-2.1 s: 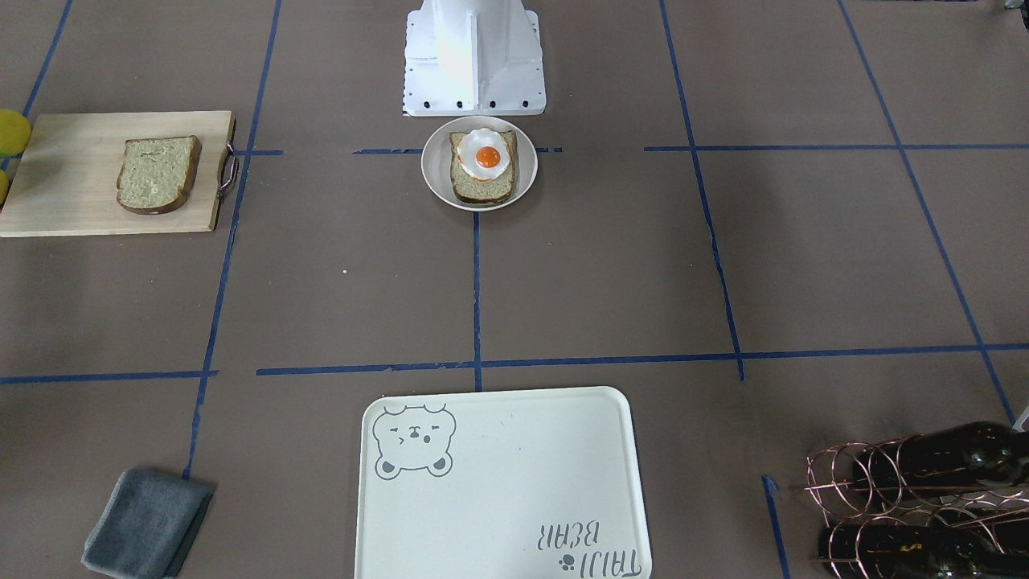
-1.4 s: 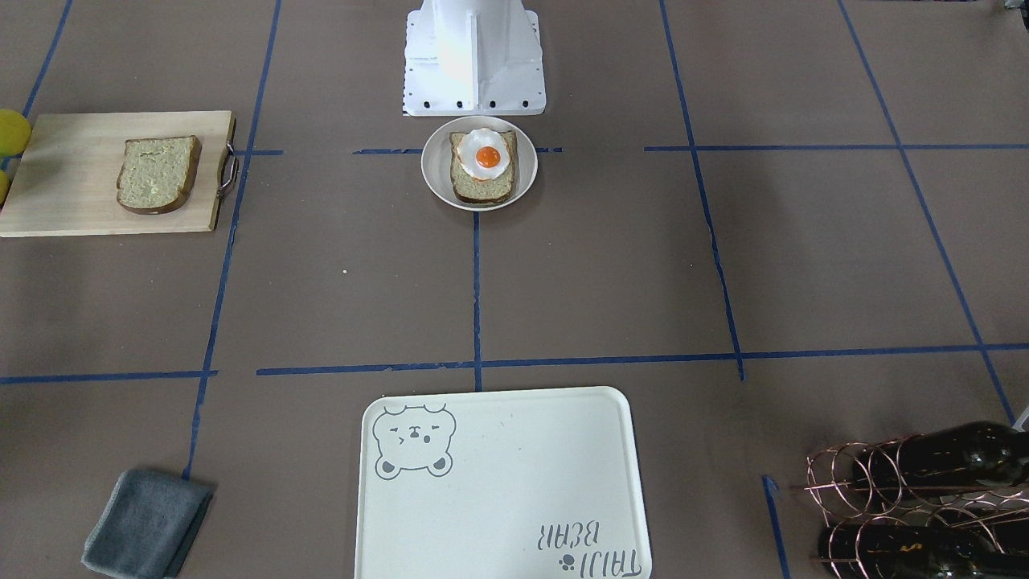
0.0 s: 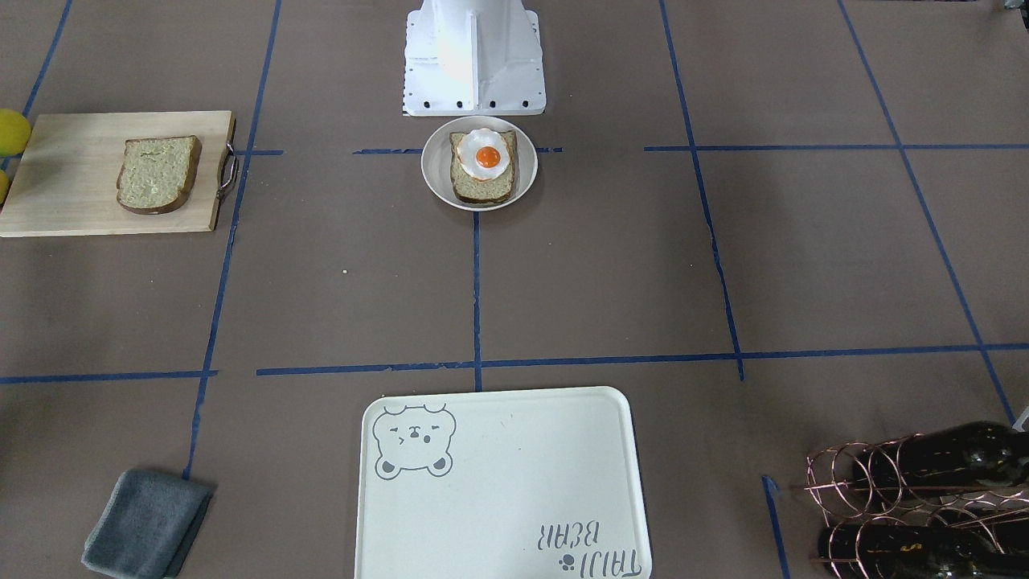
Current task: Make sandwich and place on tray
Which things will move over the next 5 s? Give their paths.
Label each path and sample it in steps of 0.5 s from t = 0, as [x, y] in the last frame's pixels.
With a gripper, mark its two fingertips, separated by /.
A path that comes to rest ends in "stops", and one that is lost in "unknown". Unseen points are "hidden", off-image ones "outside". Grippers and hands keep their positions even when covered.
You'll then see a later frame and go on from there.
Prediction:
robot's right gripper: outside outside outside outside [25, 181]/outside [96, 178]/[43, 187] [116, 180]/[73, 187] [137, 174]/[99, 180] [141, 173]/[111, 178] [132, 176]/[123, 177] [134, 173]/[128, 175]

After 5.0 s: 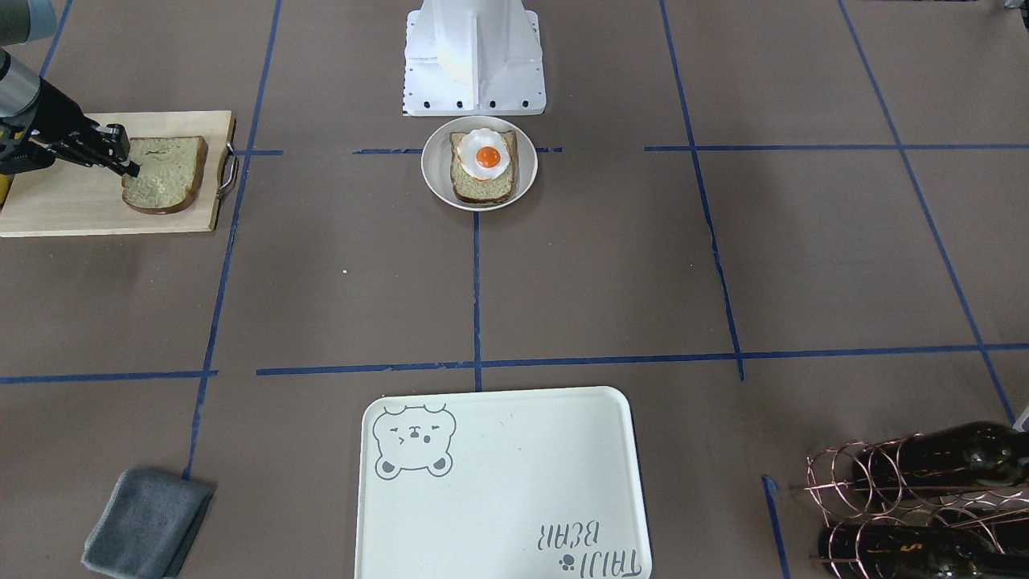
plain bread slice: [164, 174] [164, 170] [187, 166] [264, 161] [341, 156] [401, 152] [462, 147] [479, 148] stops
robot's left gripper: outside outside outside outside outside outside outside outside outside outside outside/[1012, 176]
robot's right gripper: [134, 173]/[128, 175] [133, 168]/[130, 169] [145, 161]/[142, 162] [232, 162]/[229, 164] [353, 157]/[350, 158] [433, 144]/[430, 145] [449, 144]/[445, 145] [451, 146]/[448, 147] [454, 149]/[450, 149] [465, 147]/[442, 152] [446, 143]/[404, 152]

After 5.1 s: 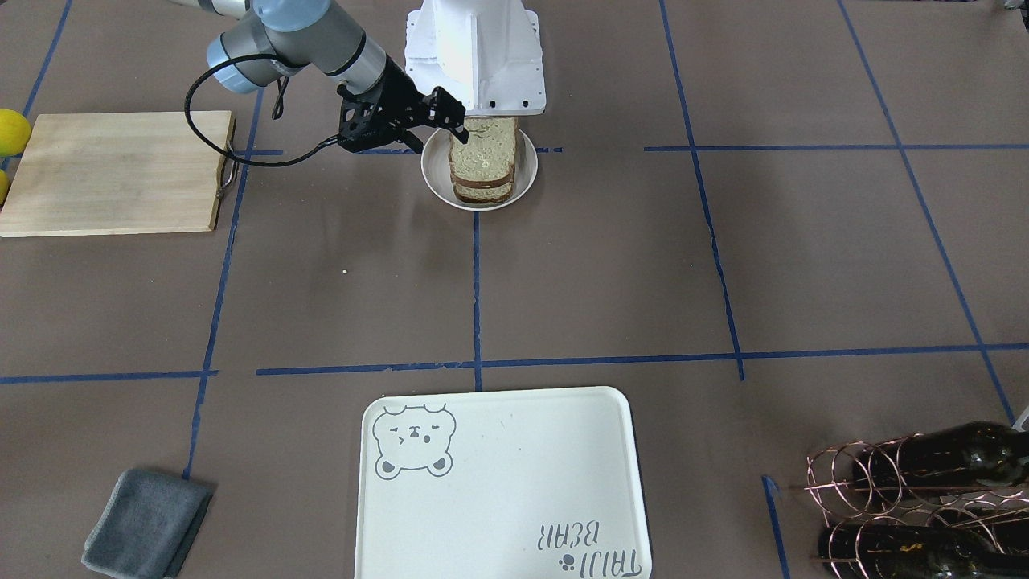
robot's left gripper: outside/[987, 178] [878, 211]/[829, 189] [696, 188]/[656, 173] [612, 169]/[576, 158] [568, 166]/[537, 159] [550, 168]/[527, 164] [542, 165]/[522, 162] [537, 164]/[520, 161] [533, 162]/[519, 159] [526, 160]/[524, 160] [520, 152]/[518, 152]
robot's right gripper: [422, 149]/[380, 157] [315, 178]/[274, 177] [282, 188]/[242, 184] [275, 191]/[235, 187] stops

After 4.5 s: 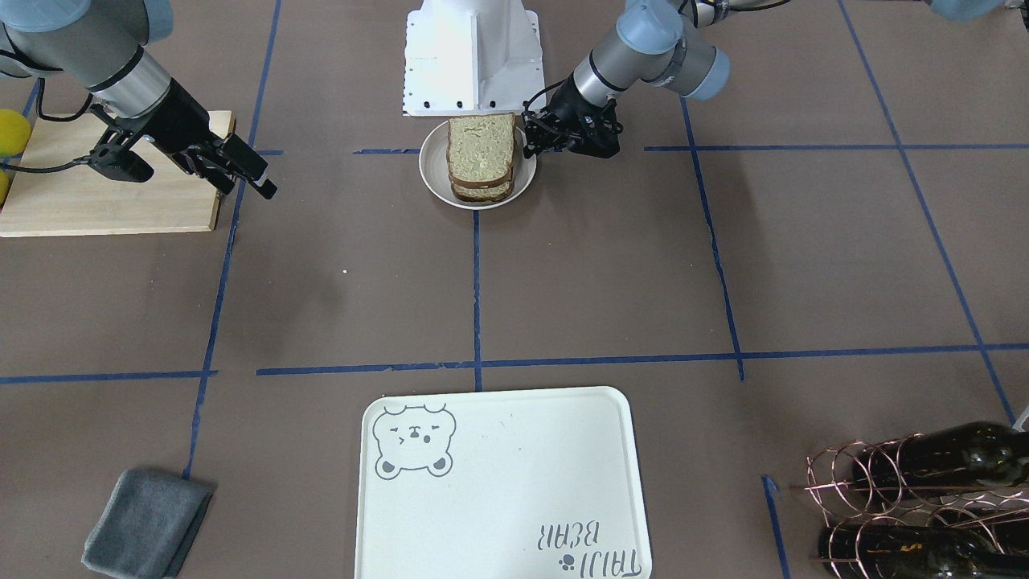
plain bread slice: [481, 151] [477, 152] [474, 177] [473, 260] [472, 343] [472, 417] [480, 450] [483, 462] stops
round white plate: [478, 162] [473, 164] [470, 190] [471, 272] [473, 353] [476, 427] [484, 461] [486, 472] stops
egg-topped bread slice: [481, 166] [477, 168] [474, 192] [475, 271] [475, 351] [477, 422] [485, 454] hidden hidden hidden hidden
robot's left gripper: [525, 159]/[523, 159] [520, 152]/[518, 151] [518, 168]/[516, 168] [520, 210]/[518, 210] [511, 297]/[510, 298] [508, 370]/[507, 372] [513, 403]/[512, 405] [518, 412]/[517, 414] [526, 415]/[521, 421] [548, 406]/[542, 412] [642, 343]/[617, 354]
robot's right gripper: [273, 196]/[233, 192] [273, 194]/[233, 190] [272, 194]/[232, 190] [271, 194]/[230, 190] [268, 193]/[228, 189] [269, 191]/[229, 188] [269, 191]/[229, 188] [269, 191]/[229, 188] [271, 190]/[232, 187] [272, 188]/[233, 185] [216, 201]/[175, 197]

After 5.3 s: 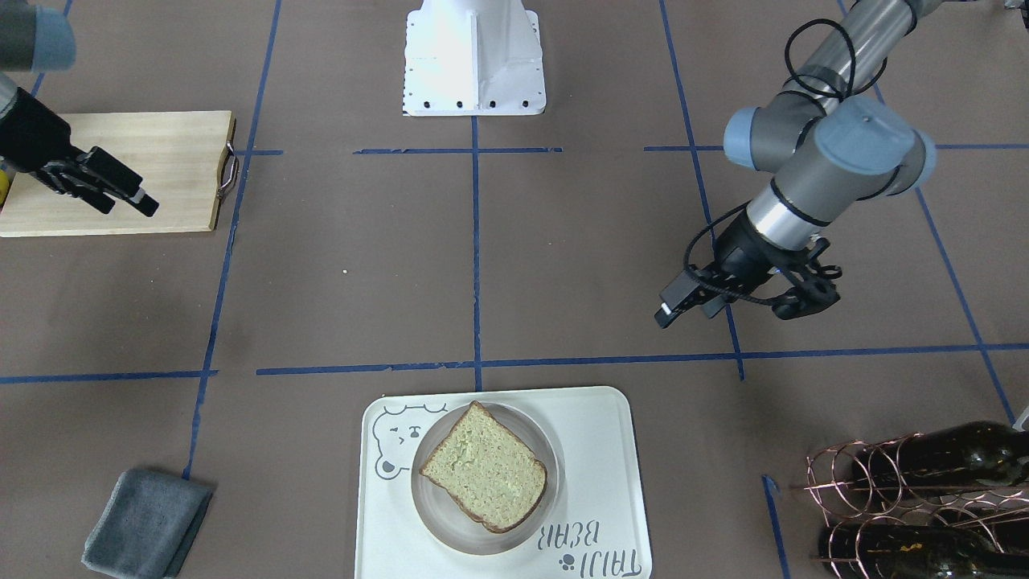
robot's left gripper: [717, 314]/[675, 320] [926, 289]/[871, 279] outside outside outside outside outside outside outside stops
robot's right gripper: [149, 215]/[107, 213] [28, 232]/outside outside outside outside outside outside outside stops

